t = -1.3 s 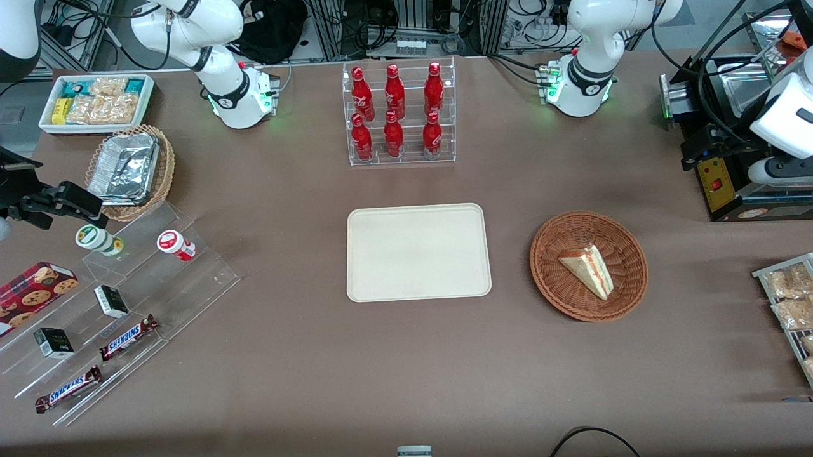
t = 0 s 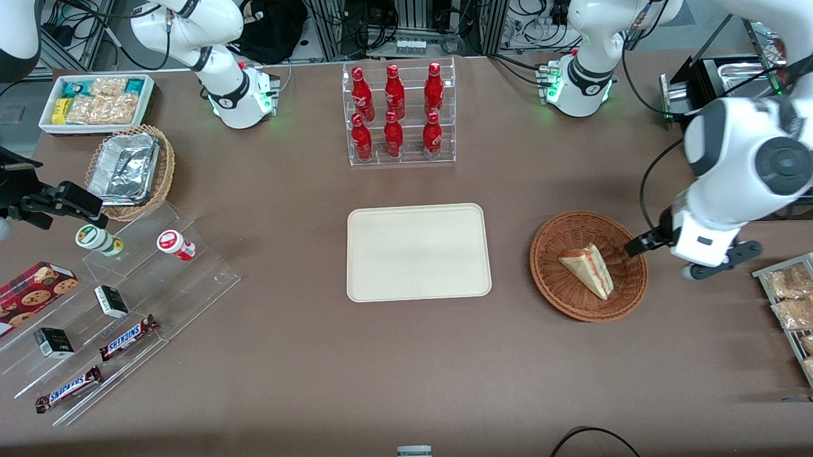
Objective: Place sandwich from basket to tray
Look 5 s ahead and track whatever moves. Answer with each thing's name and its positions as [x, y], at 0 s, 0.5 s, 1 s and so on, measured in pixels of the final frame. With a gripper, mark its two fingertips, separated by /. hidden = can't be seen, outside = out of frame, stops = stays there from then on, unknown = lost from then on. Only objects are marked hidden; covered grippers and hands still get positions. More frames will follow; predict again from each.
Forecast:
triangular sandwich: [588, 270] [588, 270] [588, 270] [589, 271] [589, 272] [594, 266] [549, 255] [481, 247] [439, 248] [424, 249] [420, 250]
gripper: [631, 252]/[668, 235] [593, 259]/[619, 236] [584, 258]/[608, 235] [577, 265]/[601, 243] [582, 267]/[594, 255] [593, 259]/[599, 254] [551, 236]/[556, 232] [472, 225]/[478, 223] [432, 229]/[437, 228] [417, 235]/[423, 235] [405, 237]/[429, 234]

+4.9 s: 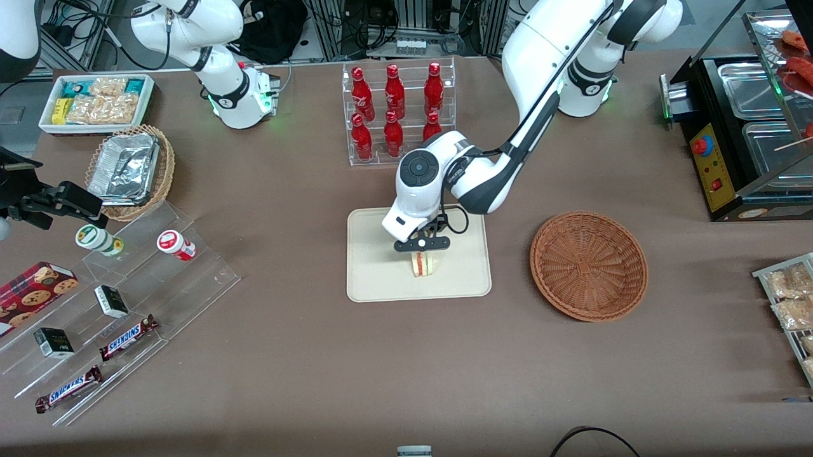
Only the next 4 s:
gripper: [409, 236]/[427, 235] [416, 226]/[454, 220] [494, 224]/[535, 208] [585, 196]/[631, 182] [623, 184]/[673, 174] [648, 178]/[698, 169] [675, 177]/[726, 171] [671, 185]/[723, 178] [678, 185]/[732, 178]

